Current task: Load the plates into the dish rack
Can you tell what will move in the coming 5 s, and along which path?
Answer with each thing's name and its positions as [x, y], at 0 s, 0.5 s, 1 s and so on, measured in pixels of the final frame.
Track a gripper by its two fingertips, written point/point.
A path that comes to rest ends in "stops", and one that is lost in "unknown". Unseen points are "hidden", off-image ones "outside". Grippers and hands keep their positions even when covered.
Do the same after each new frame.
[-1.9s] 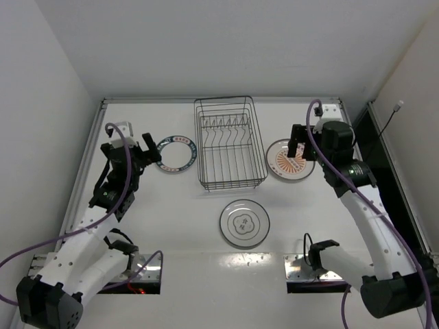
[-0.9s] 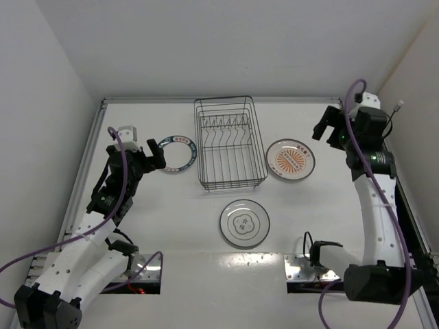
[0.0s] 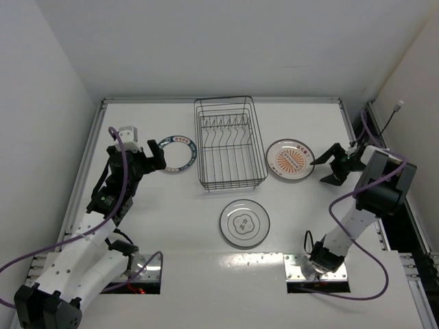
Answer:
wire dish rack: [230, 143] [230, 143] [230, 143] [230, 143] [230, 143] [230, 143] [235, 146] [239, 147] stops
orange sunburst plate: [290, 159] [286, 156] [295, 149] [279, 112] [259, 105] [252, 108] [255, 119] [258, 126] stops
right gripper: [310, 164]/[320, 180] [301, 167]/[306, 171] [310, 154]/[312, 157] [294, 120]/[296, 124] [264, 108]/[267, 112] [248, 116]/[252, 117] [249, 125]/[254, 126] [248, 132]/[259, 133] [274, 170]/[289, 175] [268, 208]/[282, 218] [264, 225]/[271, 231]

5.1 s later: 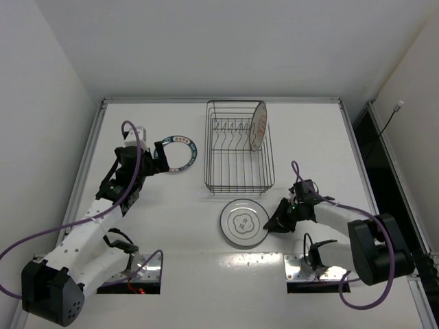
white plate with thin dark rim: [244, 222] [245, 217] [284, 150] [263, 116] [252, 110] [249, 116] [250, 118] [251, 120] [252, 128] stops
left gripper: [158, 142]/[143, 150] [157, 142]/[142, 150] [156, 141]/[141, 150] [156, 141]/[141, 150] [156, 141]/[141, 150] [157, 141]/[142, 150] [158, 142]/[143, 150] [159, 142]/[144, 150] [160, 142]/[145, 151] [153, 138]/[140, 148] [147, 135]/[136, 144]
right gripper: [263, 227]/[268, 230] [265, 219]/[268, 222] [305, 161]/[308, 167] [268, 123]/[272, 127] [246, 117]/[250, 119] [240, 123]/[245, 124] [241, 125]/[246, 125] [241, 128]/[248, 128] [239, 139]/[250, 138] [240, 135]/[257, 137] [241, 165]/[258, 165]

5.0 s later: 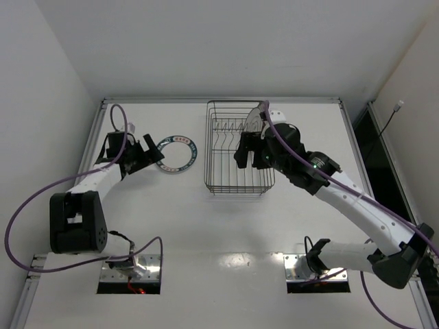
plate with teal lettered rim: [176, 154] [176, 154] [176, 154] [177, 152] [175, 130] [194, 137] [209, 134] [262, 101] [253, 115] [249, 119] [248, 116]
left gripper: [146, 135]/[136, 144] [168, 158]/[158, 170] [166, 162]/[161, 168] [163, 162]/[161, 165] [159, 142]/[157, 145] [179, 151]/[177, 154] [189, 152]/[187, 155] [188, 147]/[185, 152] [168, 133]/[160, 138] [160, 129]/[150, 134] [160, 130]/[150, 134]
right gripper: [241, 167]/[259, 168] [240, 169]/[257, 170] [241, 170]/[258, 171] [244, 171]/[261, 172] [235, 168]/[253, 170] [216, 150]/[230, 158] [221, 146]/[224, 150] [266, 122]/[269, 126] [252, 133]/[256, 134] [245, 134]/[249, 135] [244, 132]/[248, 132]

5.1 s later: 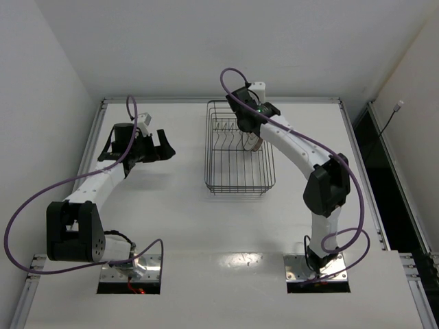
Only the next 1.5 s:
plate with teal lettered rim: [248, 115] [245, 126] stops
right gripper: [244, 131]/[248, 132] [239, 139]/[246, 140] [240, 142]/[256, 143] [259, 136]/[276, 138]

